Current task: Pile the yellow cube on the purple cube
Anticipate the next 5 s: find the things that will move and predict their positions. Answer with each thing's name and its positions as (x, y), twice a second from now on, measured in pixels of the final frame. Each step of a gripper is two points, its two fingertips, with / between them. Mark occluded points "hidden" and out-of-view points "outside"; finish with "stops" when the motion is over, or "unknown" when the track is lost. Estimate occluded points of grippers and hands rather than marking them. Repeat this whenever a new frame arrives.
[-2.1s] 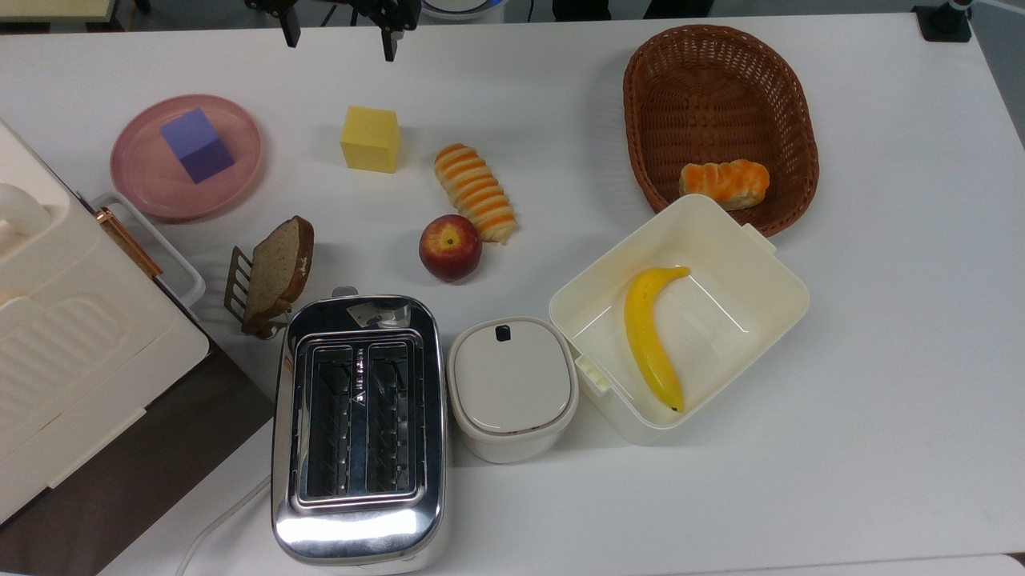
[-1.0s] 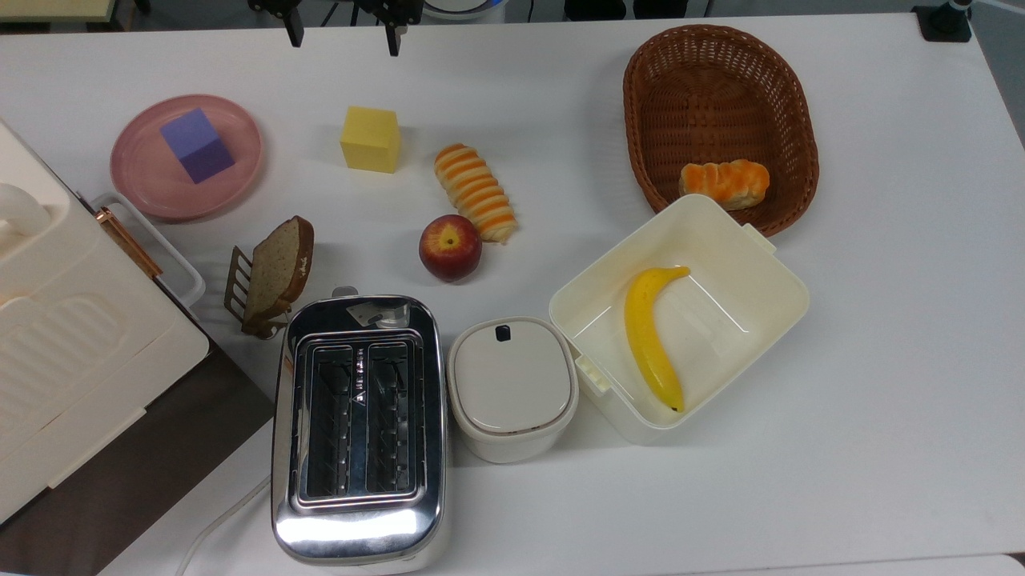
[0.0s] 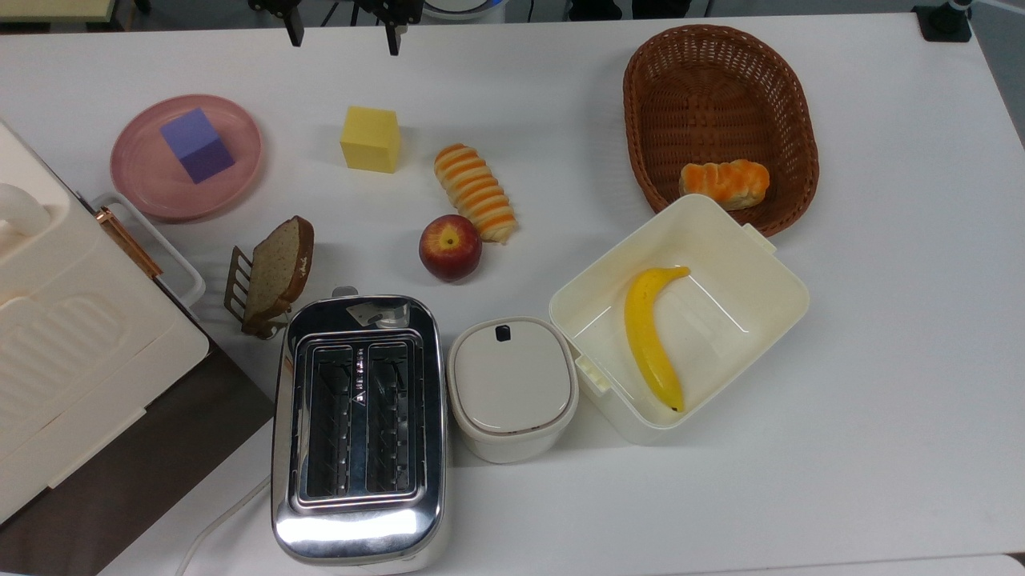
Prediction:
gripper: (303, 40)/(391, 48) (303, 40)/(391, 48) (307, 44)/(393, 52) (313, 44)/(397, 52) (296, 30)/(375, 42) (289, 27)/(363, 39) (285, 49)/(357, 62) (289, 33)/(362, 44) (315, 55)/(387, 63) (320, 63)/(389, 71) (318, 75)/(386, 84)

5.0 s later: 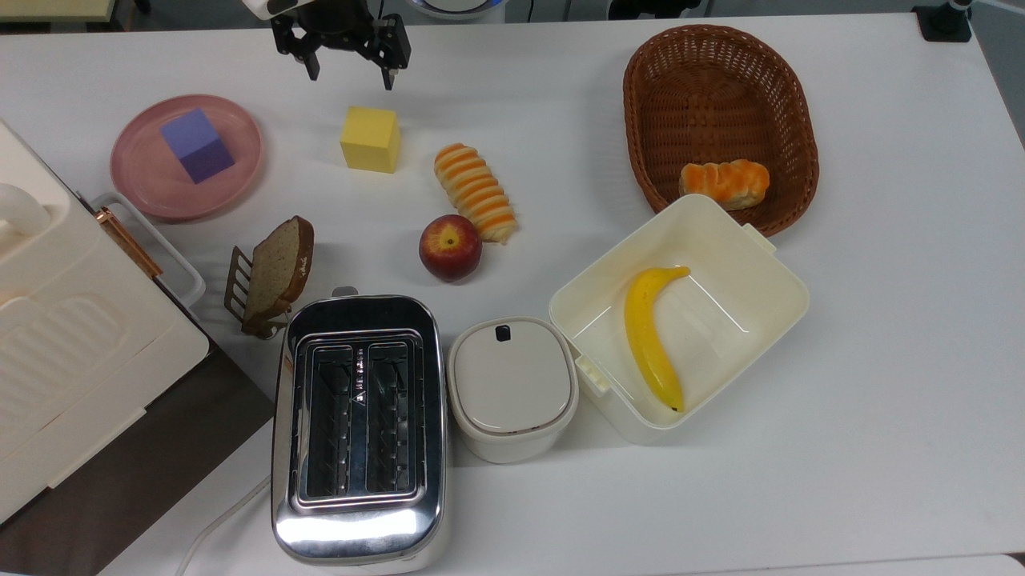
gripper: (318, 75)/(387, 83) (314, 75)/(382, 84) (314, 53)/(384, 60) (311, 51)/(380, 55) (320, 64)/(388, 70) (316, 59)/(384, 66) (287, 30)/(359, 40) (296, 42)/(368, 51) (299, 29)/(372, 36) (316, 46)/(385, 55) (318, 70)/(386, 81)

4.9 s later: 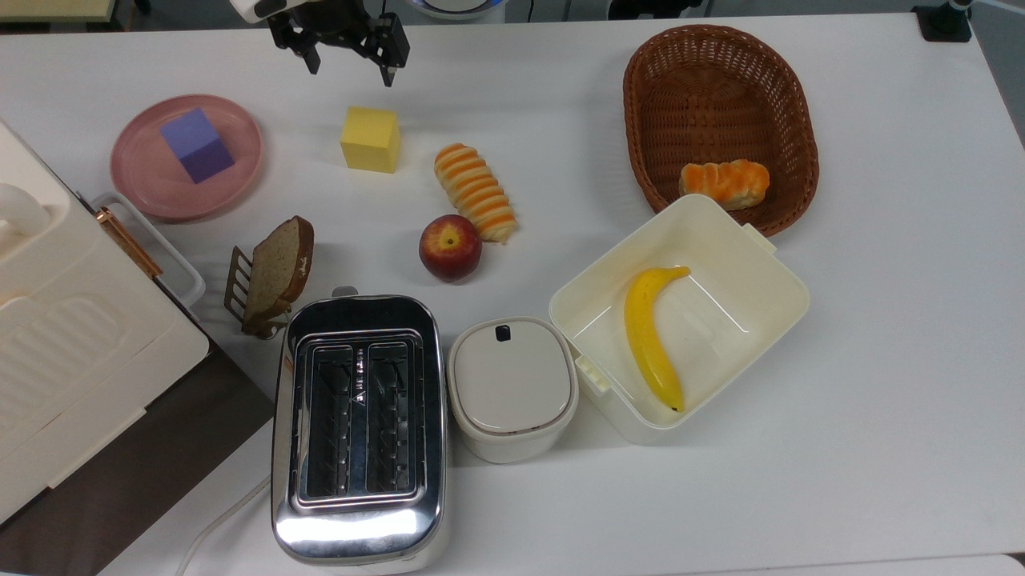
gripper: (318, 69)/(386, 80) (316, 69)/(384, 80) (311, 70)/(379, 83) (306, 73)/(375, 87) (304, 72)/(373, 87) (307, 74)/(377, 89) (303, 73)/(373, 89) (304, 74)/(374, 89) (303, 72)/(373, 87) (314, 73)/(383, 86) (335, 89)/(400, 100)

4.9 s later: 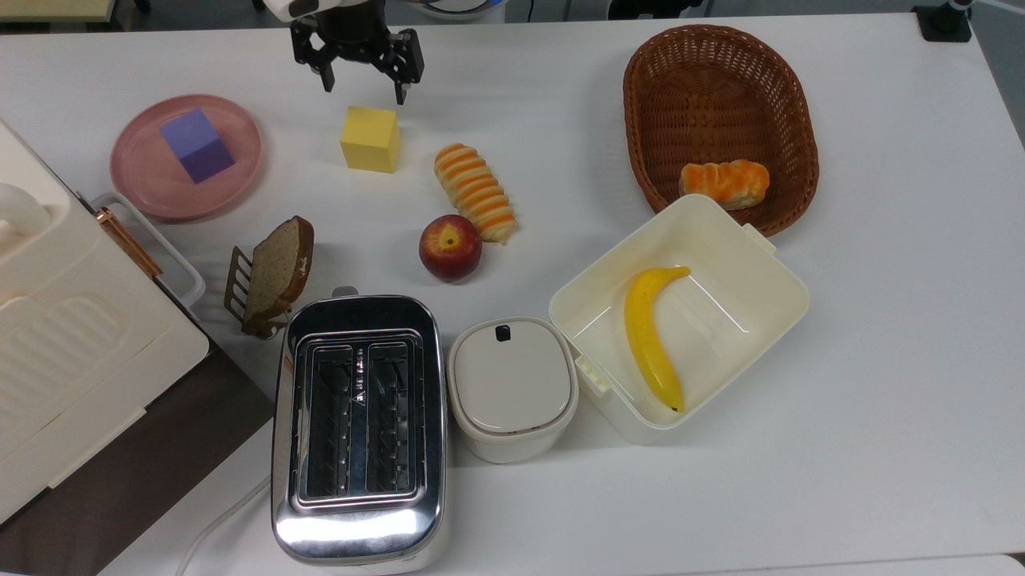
yellow cube: (370, 139) (370, 139) (370, 139) (369, 139) (368, 139) (368, 139) (366, 139) (362, 138) (351, 126) (326, 103) (258, 76)
gripper: (333, 87)/(398, 98) (340, 104)/(404, 115) (341, 125)/(403, 136) (331, 135)/(393, 147) (321, 124)/(384, 138) (323, 126)/(385, 140) (326, 130)/(384, 141) (335, 135)/(375, 142) (331, 127)/(368, 135) (300, 94)/(339, 104) (238, 66)/(276, 79)

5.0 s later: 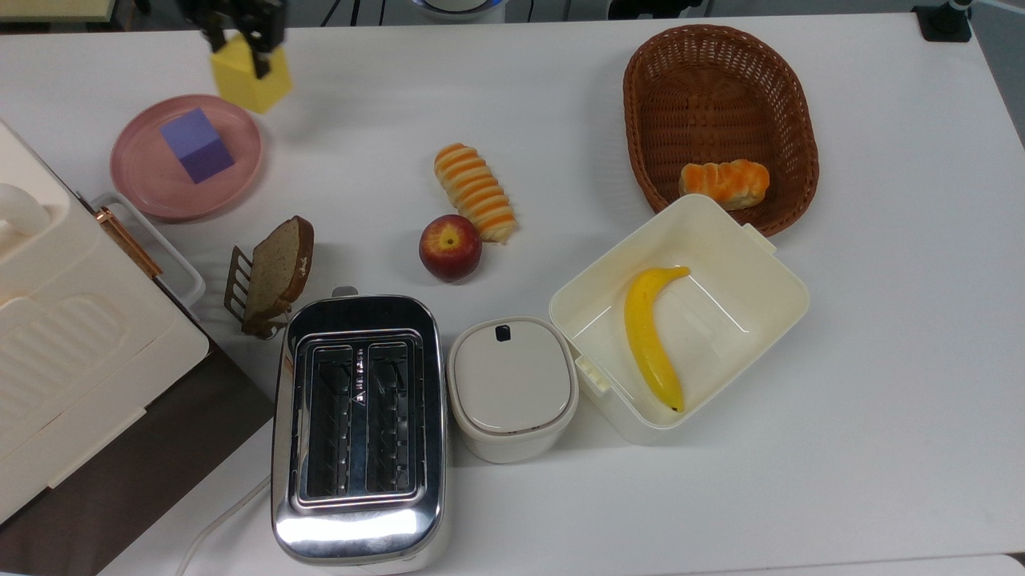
yellow cube: (251, 74) (222, 78) (189, 87) (170, 90) (165, 97) (172, 106) (177, 112) stops
gripper: (229, 62)/(266, 76) (194, 63)/(229, 78) (161, 71)/(194, 90) (144, 71)/(174, 91) (139, 79)/(167, 100) (147, 89)/(176, 109) (151, 93)/(179, 114) (155, 97)/(184, 119) (142, 85)/(191, 120) (141, 77)/(193, 112) (262, 26)/(338, 44)

